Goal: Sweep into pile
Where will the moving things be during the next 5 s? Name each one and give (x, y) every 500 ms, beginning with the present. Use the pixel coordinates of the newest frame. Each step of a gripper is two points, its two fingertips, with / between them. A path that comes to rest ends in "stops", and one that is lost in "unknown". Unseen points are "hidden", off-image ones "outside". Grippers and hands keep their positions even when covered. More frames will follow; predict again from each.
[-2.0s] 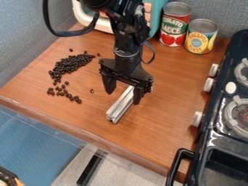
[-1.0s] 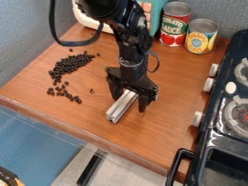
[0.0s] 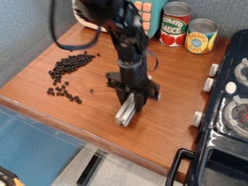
silver aluminum bar: (135, 99) (117, 81) (91, 81) (74, 90) (64, 98) (56, 104) (57, 97) (59, 90) (64, 83) (71, 77) (73, 71)
black beans: (70, 72) (70, 72) (70, 72) (70, 72) (70, 72) (70, 72) (70, 71) (71, 69) (72, 67) (74, 64) (76, 61)
black robot gripper: (124, 106)/(138, 111) (111, 92)/(127, 90) (91, 95)/(106, 87) (76, 102)/(89, 93) (66, 110)/(77, 100) (58, 115)/(68, 104) (59, 108)/(69, 97) (61, 100)/(70, 90) (67, 93)/(75, 83) (73, 87)/(81, 77) (76, 80)/(83, 71)

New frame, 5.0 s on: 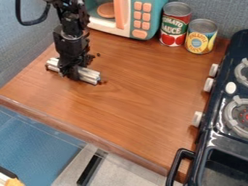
silver aluminum bar: (73, 71) (75, 65) (79, 61) (80, 60) (78, 59) (64, 69) (47, 74) (48, 73) (49, 73) (52, 71) (59, 63)
black beans: (76, 61) (78, 58) (80, 55) stops
black robot gripper: (76, 80)/(83, 71) (78, 75)/(86, 65) (81, 70)/(89, 60) (82, 69)/(90, 59) (81, 70)/(89, 59) (67, 80)/(76, 69) (50, 85)/(59, 74) (51, 84)/(60, 73) (51, 83)/(60, 72) (53, 80)/(62, 70) (61, 72)/(70, 62)

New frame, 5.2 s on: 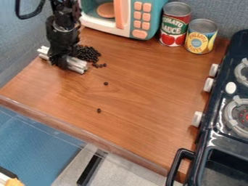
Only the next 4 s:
silver aluminum bar: (62, 60) (67, 54) (71, 51) (77, 54) (90, 83) (102, 105) (104, 110) stops
black robot gripper: (64, 69)/(72, 59) (69, 63)/(77, 53) (73, 61)/(82, 50) (79, 65)/(88, 54) (92, 96)/(101, 84) (104, 117)/(113, 104) (105, 123)/(117, 107) (100, 120)/(119, 102) (96, 111)/(121, 95)

